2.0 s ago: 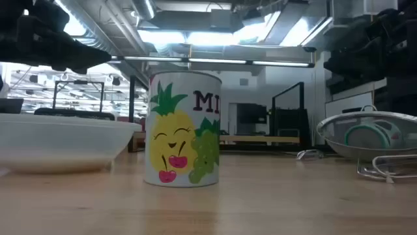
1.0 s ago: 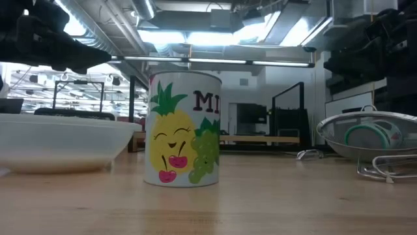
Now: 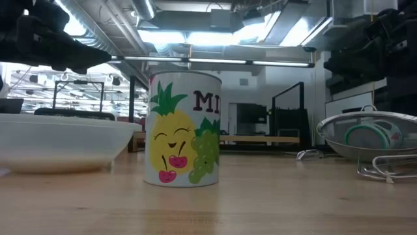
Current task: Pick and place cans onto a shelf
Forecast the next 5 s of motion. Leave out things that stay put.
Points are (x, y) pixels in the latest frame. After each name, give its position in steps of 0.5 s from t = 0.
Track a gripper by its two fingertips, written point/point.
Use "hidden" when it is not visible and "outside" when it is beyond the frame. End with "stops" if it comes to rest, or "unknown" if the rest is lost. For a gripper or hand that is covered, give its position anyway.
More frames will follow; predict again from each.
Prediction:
robot's left gripper: (110, 58)/(108, 56) (111, 26)/(109, 23) (113, 30)/(114, 28) (116, 50)/(117, 50) (119, 87)/(120, 89) (119, 108)/(119, 111) (126, 112)/(126, 115) (124, 122)/(124, 125) (125, 125)/(125, 129) (127, 123)/(127, 126) (127, 124)/(127, 125)

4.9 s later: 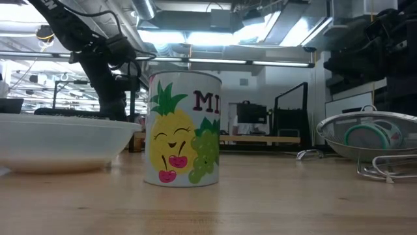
small red can: (117, 148) (117, 148) (126, 109) (136, 71) (158, 32) (191, 22) (192, 61) hidden hidden hidden hidden
robot's left gripper: (127, 124)/(127, 125) (127, 124)/(127, 125) (128, 100)/(128, 101) (129, 65)/(129, 65) (151, 22)/(151, 22) (188, 18)/(188, 18) (178, 69)/(178, 69) (159, 100)/(159, 100) (158, 109)/(158, 109) (159, 112)/(158, 112) (160, 112)/(157, 112)
robot's right gripper: (328, 63)/(323, 66) (328, 63)/(323, 66) (328, 63)/(323, 66) (328, 63)/(323, 66) (328, 55)/(323, 59) stops

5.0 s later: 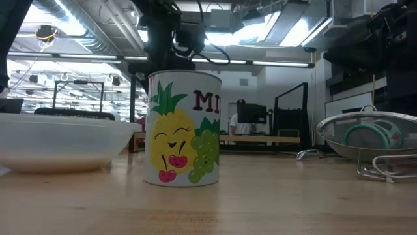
robot's left gripper: (160, 111)/(157, 111) (157, 75)/(155, 75) (121, 42)/(119, 40) (109, 54)/(106, 52) (109, 58)/(106, 55) stops
robot's right gripper: (327, 53)/(323, 57) (329, 35)/(325, 40) (333, 19)/(328, 25) outside/(317, 6) (254, 24)/(254, 29) (208, 44)/(207, 48) (179, 67)/(179, 68) (173, 88)/(172, 88) (175, 90)/(173, 89) (173, 106)/(171, 104) (171, 112)/(170, 110)

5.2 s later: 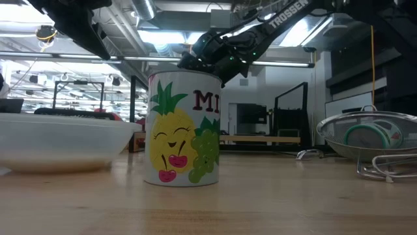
robot's left gripper: (109, 58)/(106, 56) (109, 58)/(106, 56) (109, 58)/(106, 56) (109, 58)/(106, 56) (109, 58)/(106, 56) (109, 58)/(106, 56) (109, 58)/(106, 56) (109, 58)/(106, 56) (109, 58)/(106, 56) (109, 58)/(106, 56) (97, 54)/(96, 49)
robot's right gripper: (170, 115)/(169, 113) (170, 116)/(169, 113) (170, 115)/(169, 115) (168, 114)/(168, 113) (164, 103)/(165, 103) (165, 105)/(165, 105) (166, 106)/(167, 107) (164, 110)/(165, 111) (162, 108)/(164, 110) (160, 102)/(164, 105) (185, 76)/(186, 79)

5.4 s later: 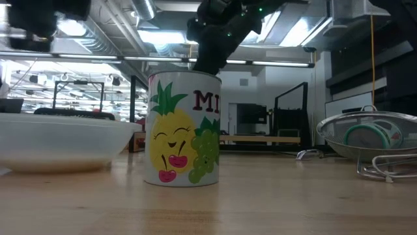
green can with purple and yellow picture: hidden hidden hidden hidden hidden hidden hidden hidden hidden (27, 29) (93, 66)
robot's left gripper: (40, 34)/(41, 24) outside outside outside outside outside outside outside outside outside (125, 29)/(125, 29)
robot's right gripper: (188, 81)/(188, 84) (197, 87)/(195, 89) (198, 87)/(196, 90) (198, 87)/(196, 90) (198, 87)/(196, 90) (198, 87)/(196, 90) (198, 87)/(196, 90) (210, 68)/(208, 72) (232, 53)/(229, 57) (252, 58)/(248, 62) (253, 61)/(249, 65)

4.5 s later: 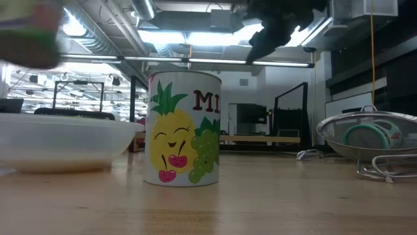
green can with purple and yellow picture: (27, 29) (93, 66) (145, 100) (145, 123) (145, 130) stops
robot's left gripper: outside (125, 29)/(125, 29) (134, 87)/(133, 87) (138, 107)/(138, 107) (141, 107)/(139, 108) (142, 107)/(138, 108) (135, 59)/(130, 58) (102, 62)/(97, 59) (109, 74)/(105, 72) stops
robot's right gripper: (252, 58)/(248, 62) (253, 61)/(249, 65) (253, 61)/(249, 65) (253, 60)/(249, 65) (253, 60)/(249, 65) (253, 61)/(249, 65) (248, 57)/(244, 61) (217, 24)/(213, 31) (177, 27)/(174, 34) (160, 66)/(155, 72) (161, 85)/(153, 87)

